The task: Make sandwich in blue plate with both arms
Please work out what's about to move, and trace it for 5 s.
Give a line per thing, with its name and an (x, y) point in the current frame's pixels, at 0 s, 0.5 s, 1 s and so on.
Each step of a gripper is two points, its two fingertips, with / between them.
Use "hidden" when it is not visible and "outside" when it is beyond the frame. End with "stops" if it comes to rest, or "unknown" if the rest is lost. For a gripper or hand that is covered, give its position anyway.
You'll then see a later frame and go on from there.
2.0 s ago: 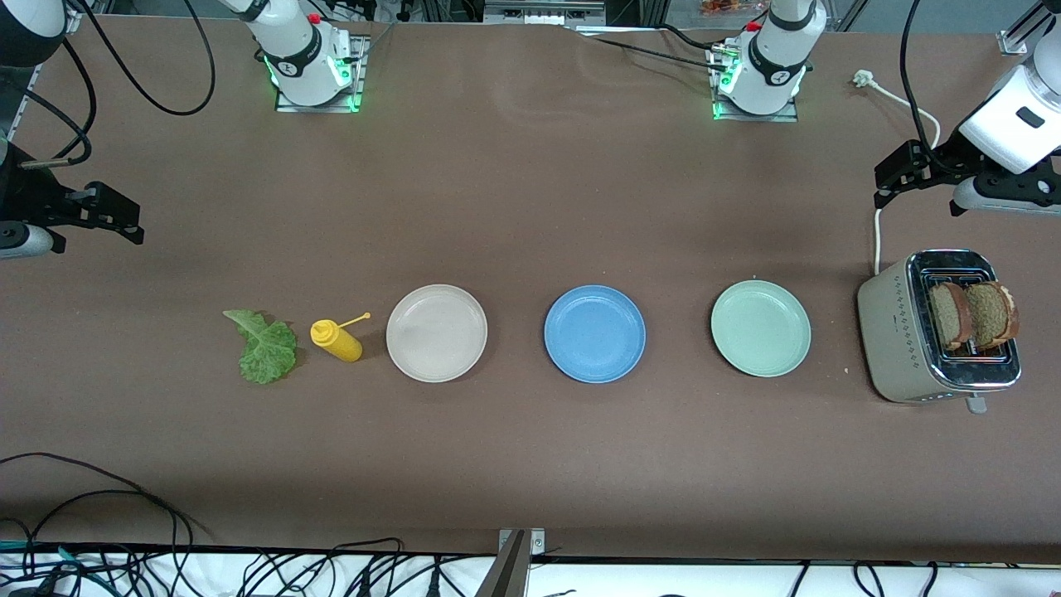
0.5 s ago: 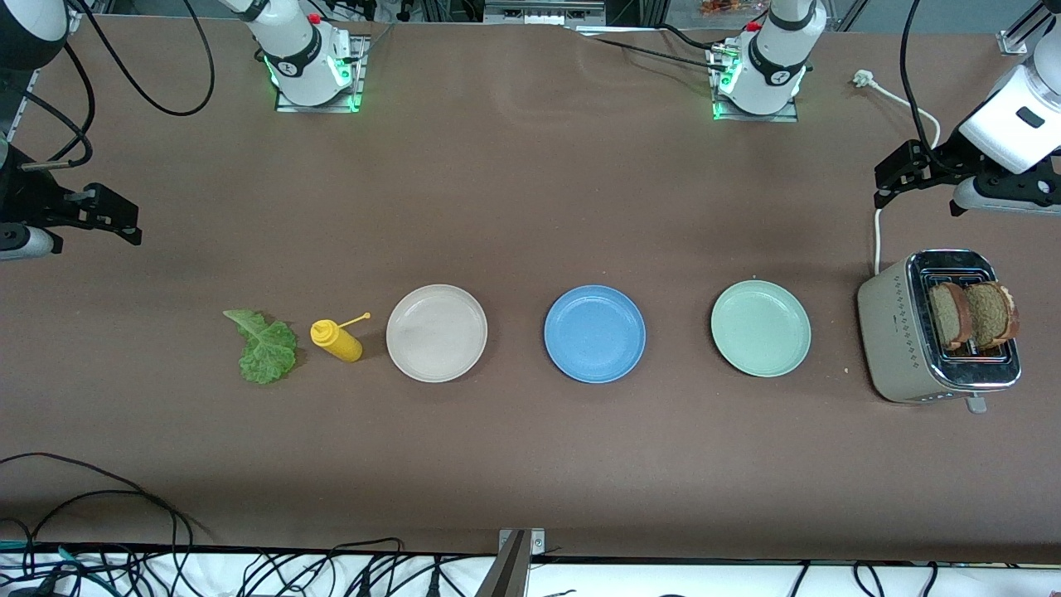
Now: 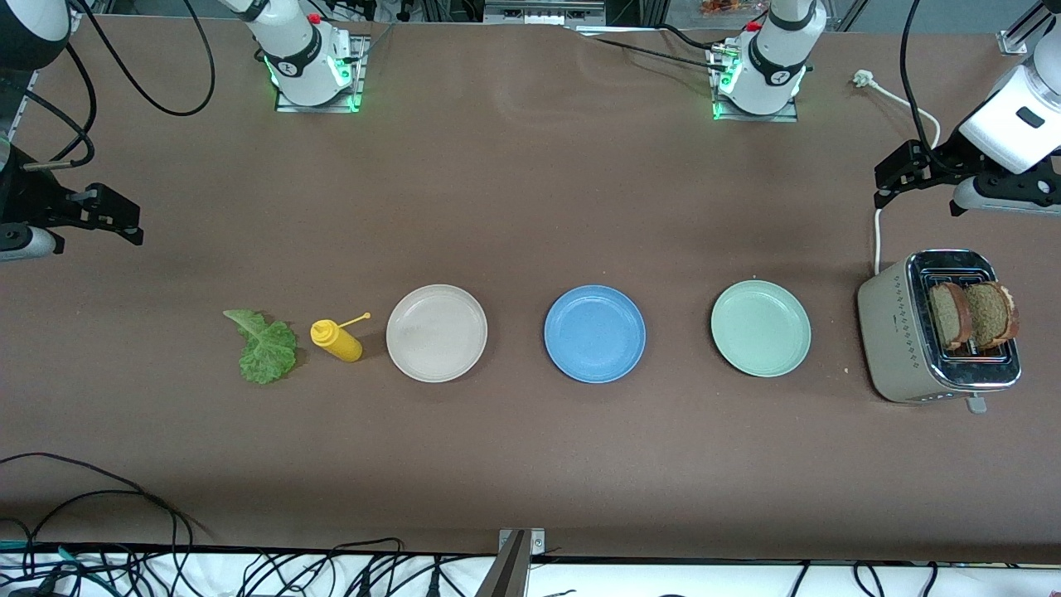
robot's left gripper: (879, 202)/(949, 209) (871, 198)/(940, 206) (874, 193)/(943, 201) (887, 195)/(955, 201) (884, 203)/(952, 209) (933, 242)/(1002, 247) (947, 282)/(1013, 285) (959, 306)/(1019, 310) (939, 320)/(994, 325) (944, 317)/(970, 319) (957, 314)/(962, 314)

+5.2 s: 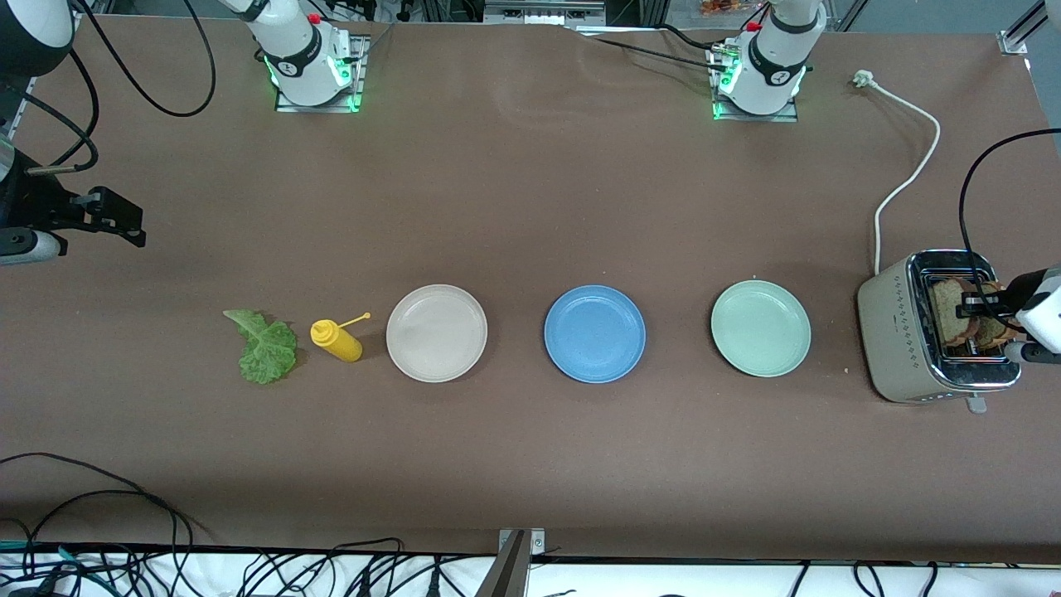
bread slice: (950, 313) (970, 276) (920, 259) (766, 263) (654, 288) (617, 318) (596, 327) (596, 331) (603, 335) stops
robot's left gripper: (959, 311)/(964, 312) (993, 270)/(999, 271) (949, 248)/(955, 250) (784, 243)/(789, 245) (664, 281)/(668, 283) (635, 322)/(639, 324) (618, 328)/(620, 330) (609, 326)/(614, 333) (634, 329)/(649, 350) (662, 333)/(684, 363) (709, 337)/(746, 369)

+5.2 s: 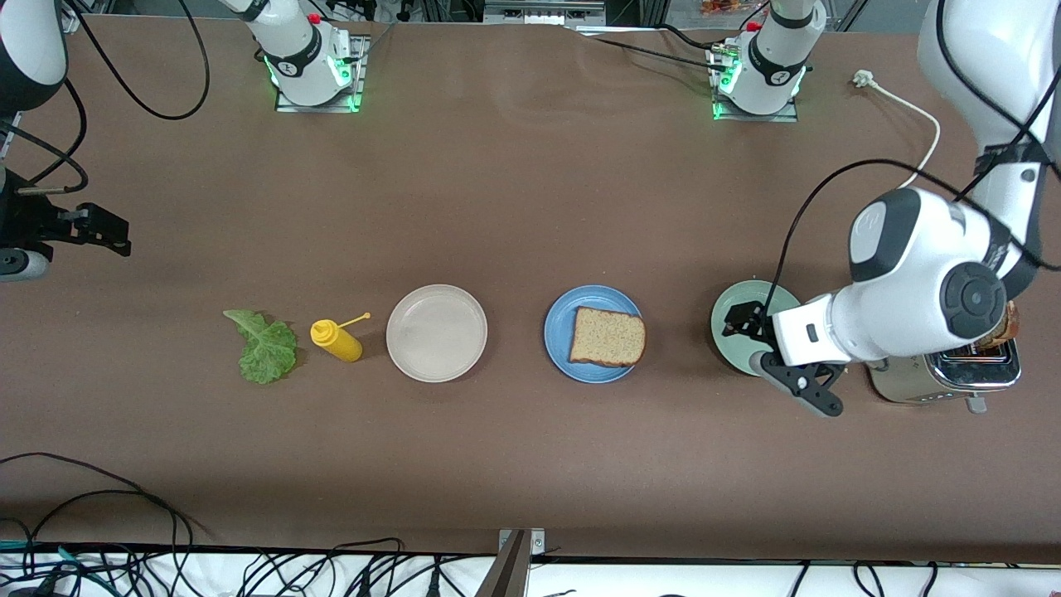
green lettuce leaf: (264, 347) (264, 347) (264, 347) (264, 347) (264, 347) (264, 347) (262, 350) (250, 351) (237, 351) (218, 330) (259, 323)
robot's left gripper: (727, 330)/(771, 361) (770, 290)/(826, 316) (806, 246)/(869, 270) (817, 207)/(883, 230) (848, 194)/(919, 210) (864, 198)/(932, 212) (858, 198)/(924, 212) stops
robot's right gripper: (53, 256)/(125, 250) (99, 297)/(163, 288) (158, 320)/(213, 306) (192, 339)/(241, 324) (208, 354)/(255, 339) (221, 352)/(266, 338) (230, 350)/(267, 336) (244, 348)/(250, 345) (222, 339)/(227, 337) (203, 312)/(209, 309) (244, 303)/(249, 302)

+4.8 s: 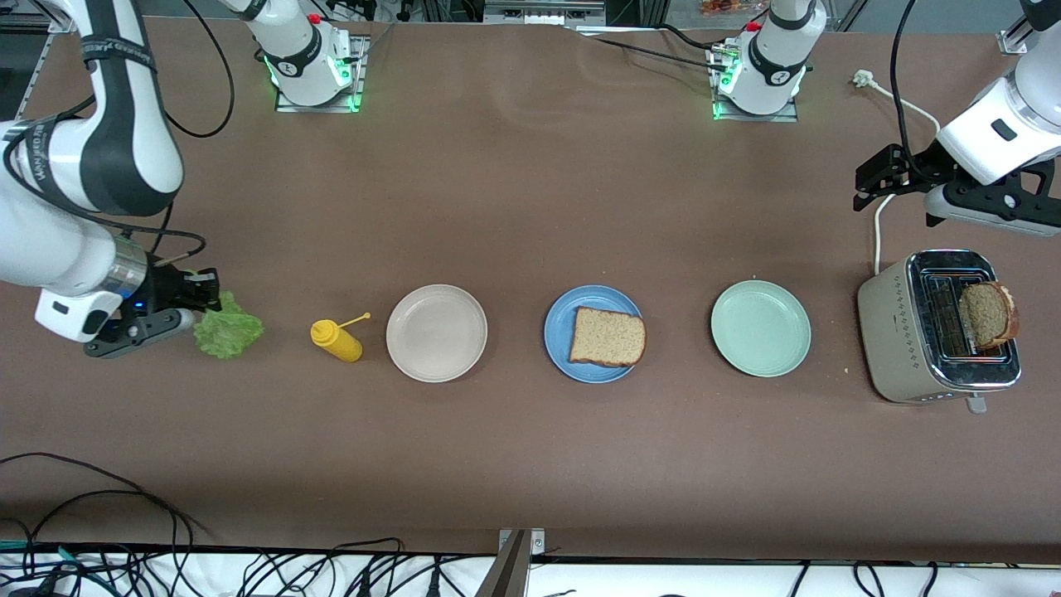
green lettuce leaf: (225, 325) (306, 321) (379, 315) (470, 317) (543, 311) (581, 306) (596, 312) (593, 327) (592, 332) stops
robot's right gripper: (212, 307)/(217, 305) (289, 299)/(295, 297) (368, 290)/(374, 289) (467, 292)/(473, 293) (543, 286)/(548, 287) (589, 281)/(593, 282) (602, 293)/(607, 294) (597, 310)/(602, 311) (597, 317)/(601, 318) (593, 322)/(597, 323) (575, 319)/(609, 327)

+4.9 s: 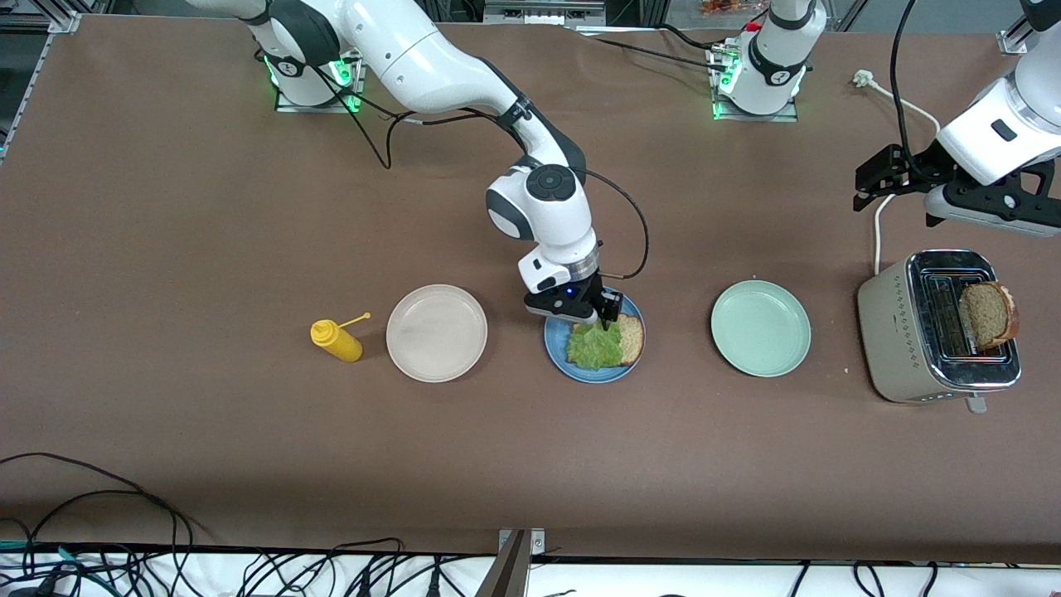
robot's left gripper: (858, 205)/(925, 219) (858, 204)/(924, 219) (858, 204)/(925, 219) (858, 204)/(924, 219) (858, 204)/(924, 219) (858, 204)/(924, 218) (858, 204)/(924, 218) (860, 204)/(926, 218) (890, 213)/(956, 222) stops
robot's right gripper: (579, 322)/(605, 327) (572, 317)/(614, 326) (554, 321)/(599, 330) (495, 329)/(545, 333) (402, 332)/(456, 326) (307, 333)/(361, 314) (247, 336)/(298, 305) (217, 345)/(257, 303) (211, 359)/(231, 311) (234, 366)/(244, 318) (258, 372)/(265, 325)

